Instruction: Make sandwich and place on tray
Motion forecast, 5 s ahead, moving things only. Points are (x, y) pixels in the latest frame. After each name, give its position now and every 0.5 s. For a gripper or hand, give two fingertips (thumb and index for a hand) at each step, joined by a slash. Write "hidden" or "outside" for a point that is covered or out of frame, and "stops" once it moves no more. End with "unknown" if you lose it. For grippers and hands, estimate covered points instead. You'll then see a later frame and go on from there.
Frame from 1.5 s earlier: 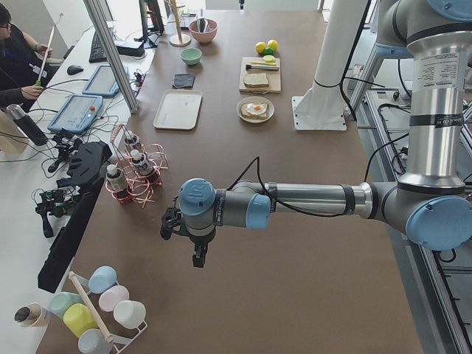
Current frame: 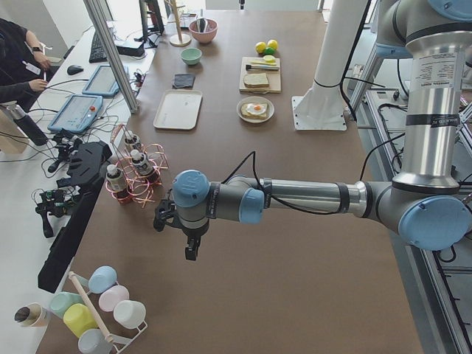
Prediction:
hand (person's right) on the left: (44, 80)/(47, 83) (43, 65)/(46, 68) (42, 49)/(46, 53) (42, 40)/(45, 45) (42, 46)/(46, 50) (43, 52)/(46, 56) (44, 55)/(47, 60) stops
hand (person's left) on the right: (49, 63)/(46, 70) (46, 53)/(44, 59) (42, 42)/(42, 48) (39, 37)/(41, 42) (40, 43)/(42, 48) (41, 49)/(43, 54) (41, 53)/(44, 58) (41, 53)/(44, 58) (41, 54)/(44, 58) (32, 47)/(33, 49) (20, 38)/(17, 35)
robot's left gripper: (195, 255)/(201, 229) (184, 246)/(193, 220) (178, 239)/(189, 215) (173, 213)/(186, 191) (189, 177)/(197, 156) (209, 151)/(212, 132) (218, 133)/(219, 115) (223, 129)/(225, 112) stops
robot's right gripper: (244, 12)/(242, 6) (244, 12)/(243, 6) (243, 12)/(241, 6) (239, 12)/(237, 6) (235, 17)/(235, 12) (237, 27)/(237, 22) (238, 48)/(239, 43) (244, 66)/(244, 60) (251, 76)/(250, 70) (253, 79)/(252, 73) (253, 79)/(252, 75)

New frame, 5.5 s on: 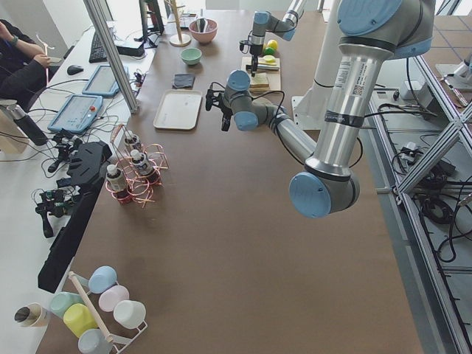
plain bread slice: (256, 80) (256, 80) (256, 80) (253, 79) (250, 79) (249, 81) (258, 94) (257, 97) (256, 99) stops
robot's right gripper: (253, 79)/(252, 75) (252, 79)/(252, 77) (252, 79)/(252, 78) (251, 77)/(251, 77) (248, 70)/(248, 70) (245, 76)/(245, 76) (255, 89)/(256, 89) (258, 97)/(258, 97) (255, 97)/(255, 97) stops

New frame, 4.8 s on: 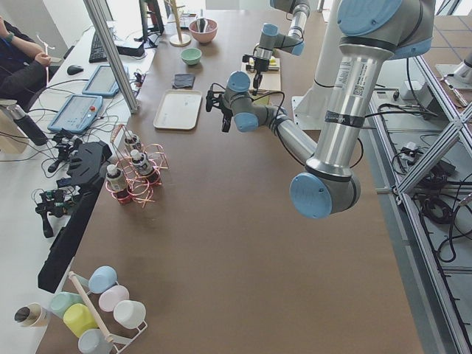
hand (person's right) on the left: (46, 55)/(51, 59) (48, 56)/(52, 59) (49, 56)/(53, 60) (53, 58)/(57, 61) (63, 61)/(69, 64) (73, 64)/(80, 67) (77, 66)/(85, 69) stops
hand (person's left) on the right: (4, 24)/(0, 17) (5, 22)/(1, 15) (6, 21)/(1, 14) (8, 19)/(2, 12) (10, 18)/(5, 11) (12, 17)/(8, 11) stops
robot's left gripper: (223, 131)/(225, 114) (223, 131)/(225, 114) (223, 131)/(225, 114) (223, 131)/(225, 114) (225, 130)/(227, 113) (237, 132)/(238, 116) (254, 131)/(255, 116) (259, 130)/(260, 116) (254, 128)/(255, 115) (250, 132)/(251, 119) (249, 127)/(250, 118)
robot's right gripper: (253, 98)/(253, 98) (253, 100)/(253, 100) (254, 101)/(254, 101) (253, 101)/(254, 99) (246, 94)/(249, 90) (237, 78)/(240, 72) (238, 58)/(239, 50) (238, 36)/(237, 29) (239, 22)/(237, 16) (244, 14)/(242, 8) (245, 13)/(243, 7)

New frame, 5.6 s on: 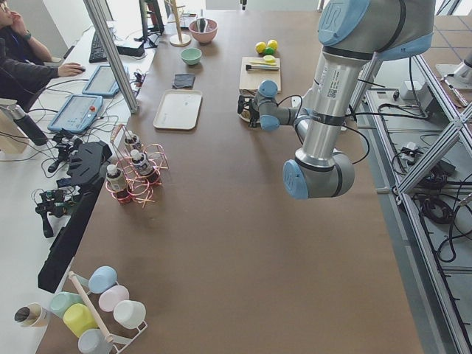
plain bread slice: (255, 105) (255, 105) (255, 105) (254, 104) (252, 103) (234, 102) (215, 101) (197, 100) (186, 100) (175, 100) (176, 100)
round cream plate: (255, 110) (255, 110) (255, 110) (254, 109) (252, 108) (235, 106) (216, 105) (198, 104) (188, 104) (177, 103) (177, 104)
bread slice with fried egg: (254, 110) (254, 110) (254, 110) (253, 109) (252, 108) (234, 107) (216, 106) (197, 105) (187, 104) (176, 104) (176, 106)
robot's left gripper: (249, 128)/(250, 121) (250, 127)/(251, 121) (252, 126)/(252, 123) (252, 124)/(252, 124) (249, 123)/(249, 122) (238, 120)/(238, 120) (219, 116)/(219, 116) (198, 113)/(198, 112) (184, 108)/(184, 108) (176, 113)/(176, 113) (176, 116)/(176, 115)

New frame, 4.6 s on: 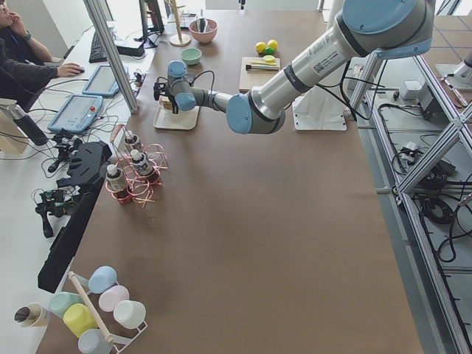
hand (person's left) on the right: (13, 18)/(10, 12) (13, 18)/(10, 12) (13, 18)/(10, 12) (13, 18)/(10, 11) (13, 18)/(10, 11) (44, 52)/(45, 52) (57, 64)/(60, 67) (58, 63)/(62, 65) stops
robot's left gripper: (175, 114)/(175, 113) (176, 116)/(176, 115) (177, 119)/(178, 111) (177, 119)/(179, 105) (186, 122)/(187, 107) (203, 132)/(204, 116) (205, 170)/(211, 152) (194, 224)/(207, 203) (207, 261)/(218, 237) (211, 270)/(221, 244) (212, 271)/(222, 246)

